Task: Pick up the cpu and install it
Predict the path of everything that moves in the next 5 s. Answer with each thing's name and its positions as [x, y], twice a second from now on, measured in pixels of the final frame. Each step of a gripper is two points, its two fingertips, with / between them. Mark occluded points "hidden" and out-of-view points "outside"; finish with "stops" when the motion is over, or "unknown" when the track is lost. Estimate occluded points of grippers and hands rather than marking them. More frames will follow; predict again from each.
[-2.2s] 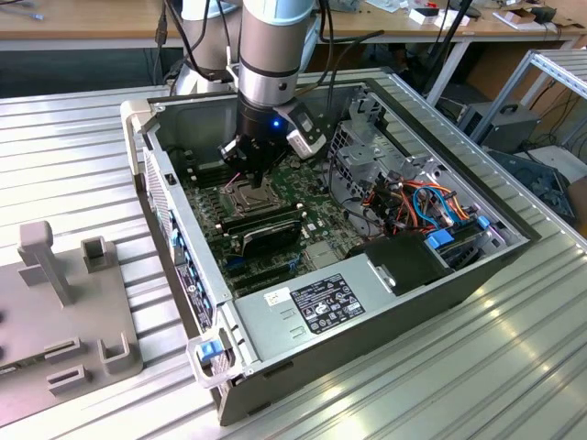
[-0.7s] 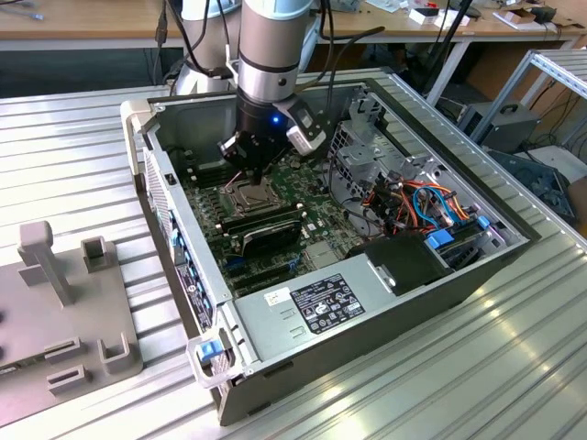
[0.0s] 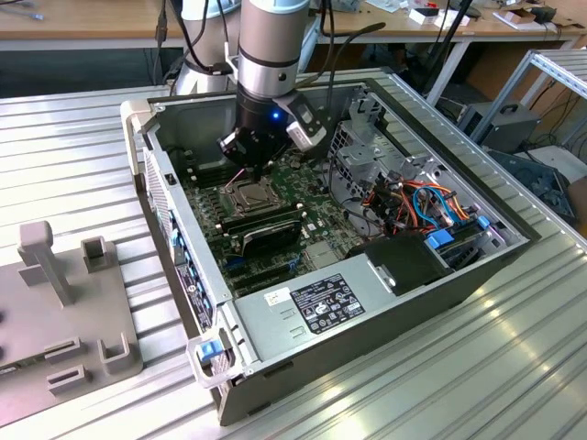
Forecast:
gripper: [255, 178]/[255, 178] [255, 177]/[255, 177] [251, 178]/[251, 178] [250, 177]/[250, 177] [249, 174]/[248, 175] [247, 173]/[247, 173] [245, 169]/[245, 169] [243, 166]/[243, 166] stops

